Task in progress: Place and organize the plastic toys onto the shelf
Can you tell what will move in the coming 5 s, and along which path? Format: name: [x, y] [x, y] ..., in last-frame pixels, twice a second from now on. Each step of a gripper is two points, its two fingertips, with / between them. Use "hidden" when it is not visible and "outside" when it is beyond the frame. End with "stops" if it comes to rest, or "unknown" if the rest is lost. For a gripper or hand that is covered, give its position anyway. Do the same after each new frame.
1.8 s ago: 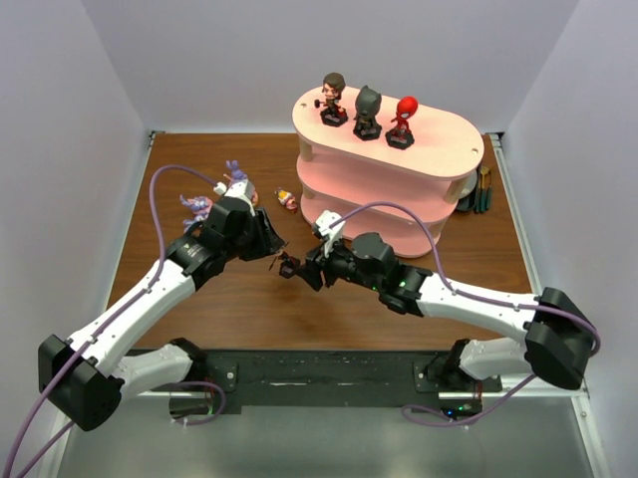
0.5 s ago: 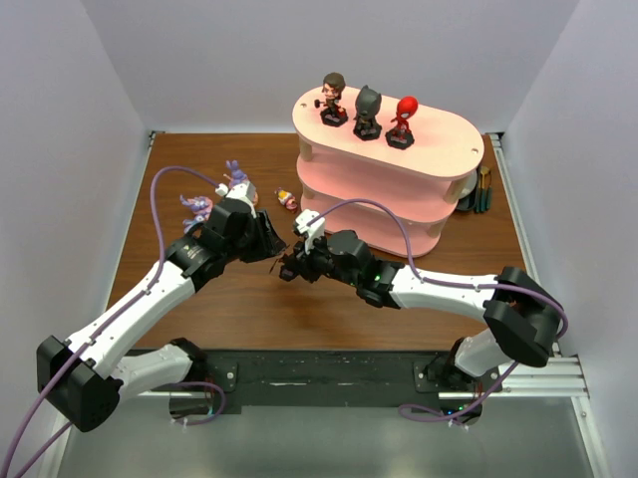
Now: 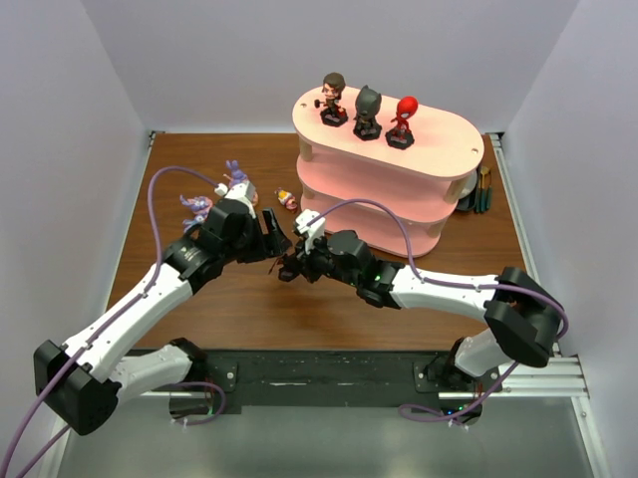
black-haired hero figurine: [283, 256] [301, 243] [369, 212] [427, 166] [437, 138] [468, 123] [456, 124] [445, 125] [440, 127] stops
robot's left gripper: [265, 249]/[290, 244] [245, 217]/[279, 216] [215, 209]/[253, 213] [224, 234]/[260, 241] stops
robot's right gripper: [288, 258]/[289, 257] [310, 242]/[310, 242] [384, 213]/[385, 212] [430, 171]/[431, 170] [440, 143]/[441, 143] [475, 126]/[476, 126] [459, 126]/[459, 126] [452, 128]/[453, 127] [447, 131]/[447, 131] [442, 135]/[452, 127] [444, 152]/[475, 132]

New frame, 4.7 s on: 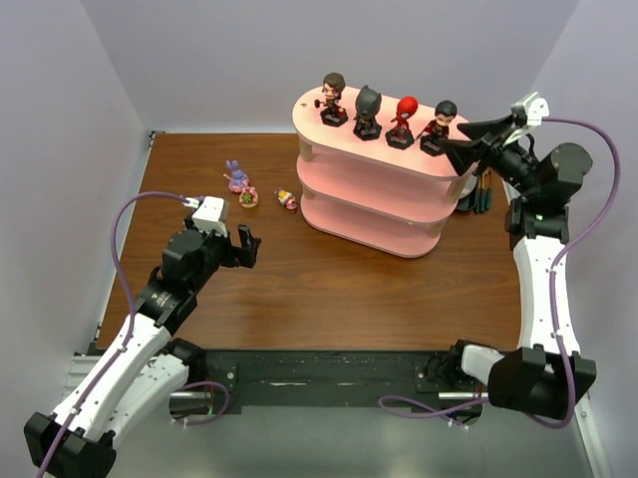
pink bear toy on cake slice: hidden hidden hidden hidden [194, 250] [194, 250] [194, 250] [194, 250] [198, 248] [222, 249] [269, 250]
robot's left gripper: [225, 232]/[259, 239] [223, 231]/[257, 238] [216, 238]/[250, 241] [181, 248]/[215, 240] [174, 256]/[203, 243] [186, 251]/[213, 239] [197, 243]/[225, 235] [173, 246]/[203, 238] [188, 242]/[200, 240] [212, 244]/[225, 244] [263, 259]/[275, 259]
robot's right gripper: [440, 140]/[458, 125] [447, 185]/[487, 168] [443, 236]/[484, 227] [436, 253]/[476, 243] [432, 258]/[471, 245] stops

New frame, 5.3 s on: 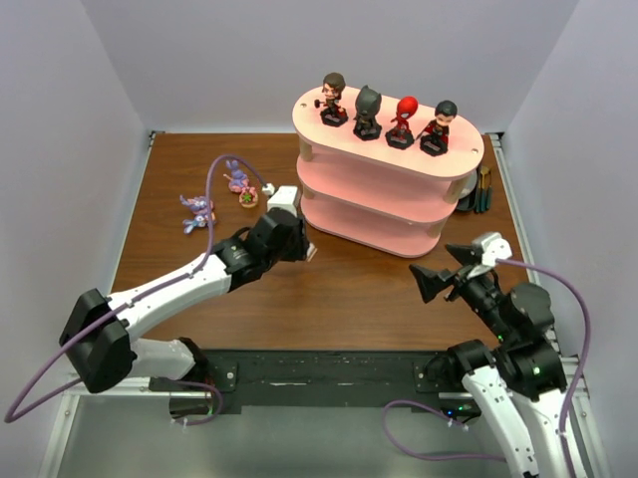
pink bear toy on cake slice: [305, 249] [337, 247] [357, 249] stops
robot's left gripper: [294, 243]/[307, 244] [330, 240]/[343, 243] [347, 239]/[361, 243] [347, 242]/[361, 246] [344, 242]/[358, 246] [320, 235]/[350, 248] [331, 235]/[357, 247] [341, 244]/[357, 251] [350, 248]/[350, 248] [336, 243]/[354, 250] [335, 243]/[358, 250]
robot's right gripper: [411, 263]/[444, 244] [388, 268]/[412, 248] [363, 270]/[382, 245] [347, 268]/[365, 243] [350, 256]/[357, 245] [348, 260]/[357, 250] stops

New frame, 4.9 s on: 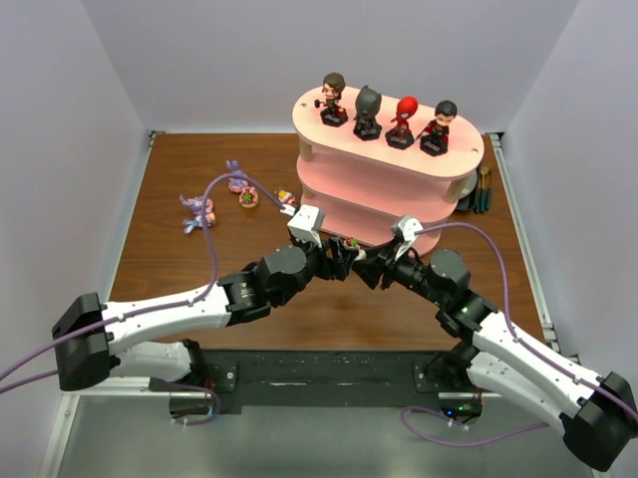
pink bear toy on cake slice: [354, 249] [353, 250] [355, 250] [317, 212] [320, 188] [322, 169] stops
robot's left gripper: [332, 242]/[356, 250] [345, 244]/[358, 247] [344, 240]/[357, 244] [308, 201]/[322, 206] [312, 168]/[325, 174] [316, 155]/[329, 160] [319, 156]/[332, 160] [315, 152]/[339, 160] [302, 153]/[334, 163] [250, 193]/[284, 197] [233, 210]/[265, 207]
robot's right gripper: [349, 262]/[358, 252] [348, 263]/[357, 253] [349, 262]/[358, 252] [366, 264]/[390, 242] [377, 267]/[406, 244] [381, 267]/[411, 245] [381, 268]/[411, 246] [382, 267]/[412, 245] [382, 268]/[412, 246] [387, 273]/[417, 252] [389, 275]/[419, 253]

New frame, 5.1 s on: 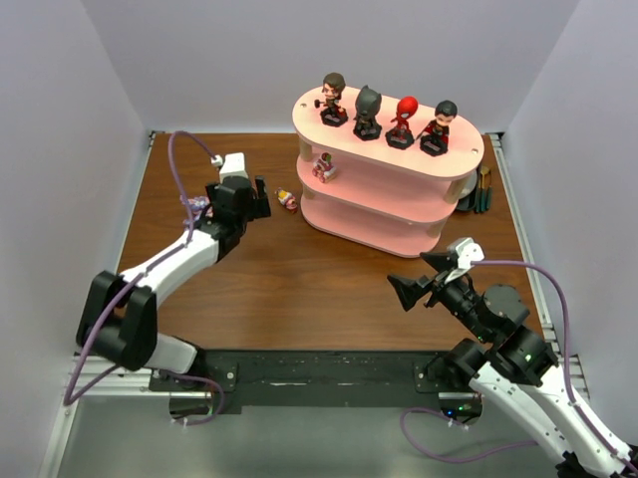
round pink strawberry tart toy: hidden hidden [248, 197] [250, 202] [253, 214] [292, 232] [337, 224] [355, 195] [355, 190] hidden hidden
robot's left gripper: [230, 204]/[261, 200] [235, 197]/[258, 194] [237, 197]/[253, 195] [241, 197]/[251, 196] [242, 214]/[253, 213] [280, 238]/[291, 240] [329, 223]/[341, 226] [345, 192]/[357, 195] [345, 187]/[356, 190] [342, 180]/[354, 183] [346, 177]/[359, 180]
robot's right gripper: [389, 275]/[419, 253] [389, 275]/[419, 254] [388, 275]/[419, 254] [388, 275]/[418, 254] [394, 275]/[424, 255] [393, 272]/[425, 256] [403, 276]/[435, 259] [404, 281]/[435, 263] stops

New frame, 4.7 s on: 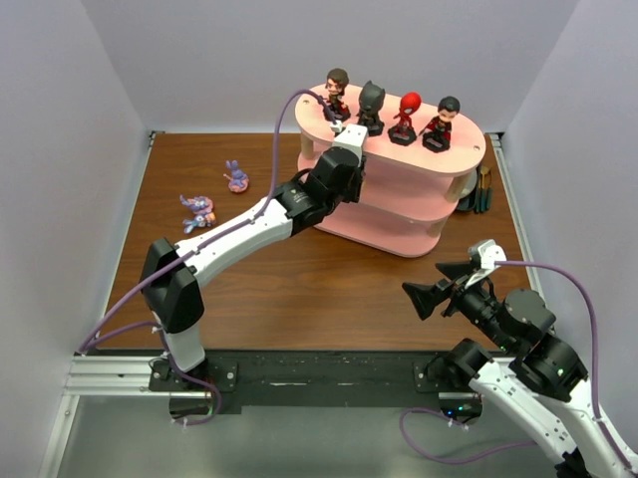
pink toy with yellow hat: hidden hidden hidden hidden [286, 200] [286, 200] [286, 200] [286, 202] [284, 225] [295, 251] [314, 267]
robot's left gripper: [346, 178]/[357, 181] [343, 179]/[360, 183] [334, 181]/[360, 187] [311, 184]/[343, 189] [253, 197]/[281, 192] [261, 183]/[280, 172] [268, 187]/[283, 176] [276, 194]/[285, 188] [275, 216]/[279, 211] [280, 242]/[283, 238] [305, 254]/[307, 250]
robot's right gripper: [404, 282]/[435, 263] [404, 282]/[435, 263] [405, 282]/[436, 264] [405, 283]/[437, 264] [405, 282]/[437, 264] [405, 282]/[436, 264] [402, 283]/[433, 265] [401, 283]/[432, 265] [382, 285]/[410, 267] [352, 283]/[373, 272] [327, 289]/[341, 275]

